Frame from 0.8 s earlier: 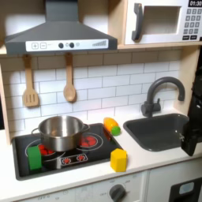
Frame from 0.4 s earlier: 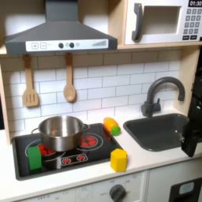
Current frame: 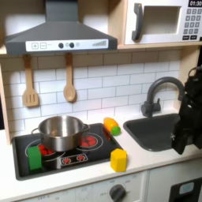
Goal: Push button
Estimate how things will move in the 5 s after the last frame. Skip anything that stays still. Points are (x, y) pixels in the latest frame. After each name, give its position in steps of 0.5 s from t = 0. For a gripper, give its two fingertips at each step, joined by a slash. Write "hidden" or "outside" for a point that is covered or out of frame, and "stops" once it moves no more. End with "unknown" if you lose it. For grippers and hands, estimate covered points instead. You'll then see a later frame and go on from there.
black robot gripper: (180, 154)/(182, 153) (170, 145)/(172, 144) (155, 132)/(158, 131) (138, 117)/(140, 117) (122, 104)/(124, 103) (112, 91)/(114, 91) (102, 80)/(105, 79) (93, 71)/(96, 71) (84, 64)/(87, 63) (77, 58)/(79, 57) (74, 55)/(76, 55)

